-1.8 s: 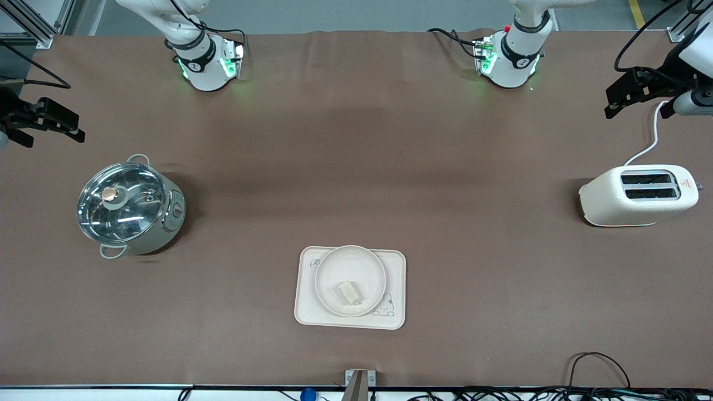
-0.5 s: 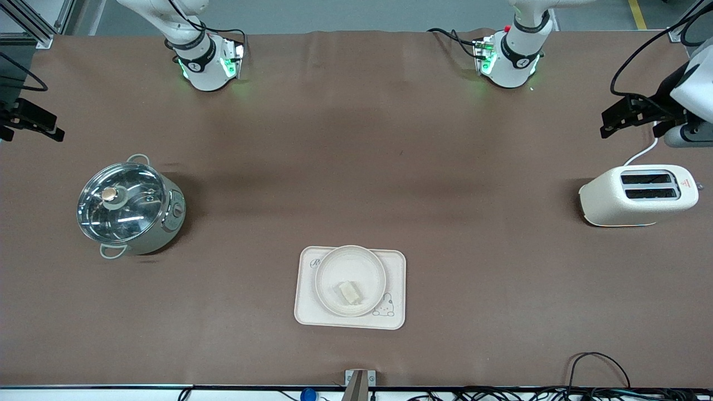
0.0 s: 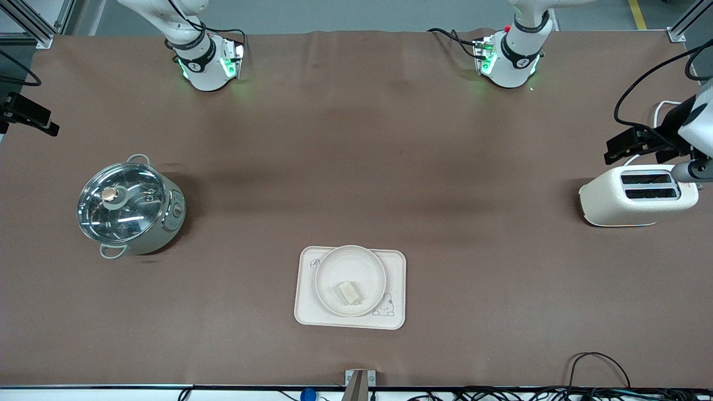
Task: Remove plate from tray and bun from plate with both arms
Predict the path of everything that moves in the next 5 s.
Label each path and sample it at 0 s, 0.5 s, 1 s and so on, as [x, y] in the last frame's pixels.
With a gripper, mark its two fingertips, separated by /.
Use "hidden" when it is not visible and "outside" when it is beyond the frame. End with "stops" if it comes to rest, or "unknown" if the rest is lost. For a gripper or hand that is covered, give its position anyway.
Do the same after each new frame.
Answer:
robot's left gripper: [608, 161]/[655, 159] [609, 167]/[656, 165] [610, 177]/[657, 176] [608, 180]/[655, 179] [608, 186]/[656, 185] [607, 190]/[655, 189] stops
robot's right gripper: [8, 129]/[56, 132] [17, 125]/[63, 131] [19, 124]/[65, 129] [33, 125]/[78, 128] [82, 144]/[120, 148] [153, 175]/[187, 181] [235, 216]/[265, 226] [267, 253]/[293, 262] [275, 269]/[303, 275] [297, 267]/[324, 271] [307, 271]/[324, 272]

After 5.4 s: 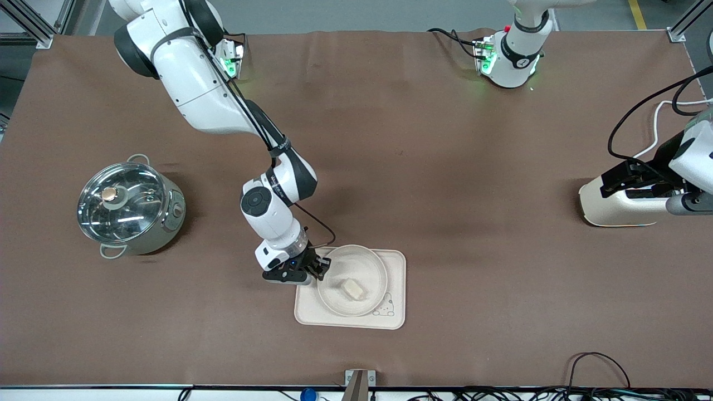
round white plate: [352, 281] [353, 281] [355, 275] [349, 239] [345, 207] [345, 197] stops
small pale bun: [353, 288] [353, 292] [355, 289] [352, 253] [349, 220] [348, 208] [346, 208] hidden hidden hidden hidden
robot's left gripper: [604, 194]/[652, 193] [604, 194]/[651, 194] [604, 194]/[652, 194] [601, 197]/[647, 196] [591, 201]/[636, 201] [521, 212]/[560, 209] [423, 230]/[452, 215] [364, 227]/[385, 207] [337, 219]/[354, 201] [336, 208]/[344, 201] [362, 221]/[367, 214]
robot's right gripper: [319, 278]/[321, 278] [314, 285]/[316, 285] [320, 273]/[321, 273] [315, 236]/[316, 236] [315, 203]/[316, 203] [312, 197]/[316, 197] [290, 201]/[306, 202] [259, 185]/[279, 188] [189, 176]/[218, 180] [116, 164]/[147, 168] [79, 142]/[116, 146]

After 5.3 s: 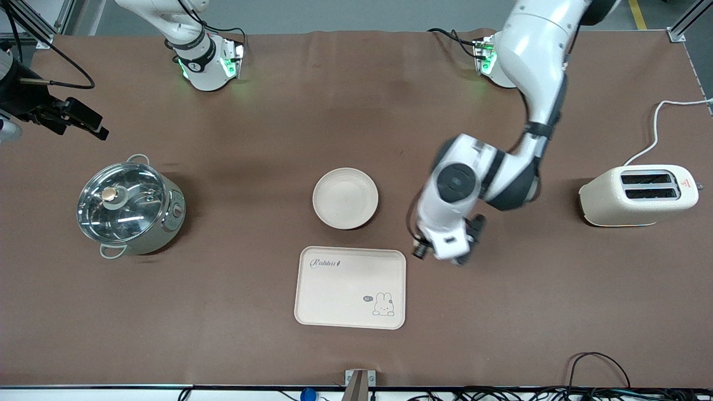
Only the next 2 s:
robot's left gripper: [423, 249]/[427, 240] [484, 254]/[488, 245] [485, 268]/[498, 242] [512, 252]/[537, 226] [563, 187]/[605, 173]
robot's right gripper: [65, 131]/[105, 136] [59, 130]/[100, 134] [38, 129]/[83, 131] [7, 116]/[55, 117] [11, 124]/[57, 127]

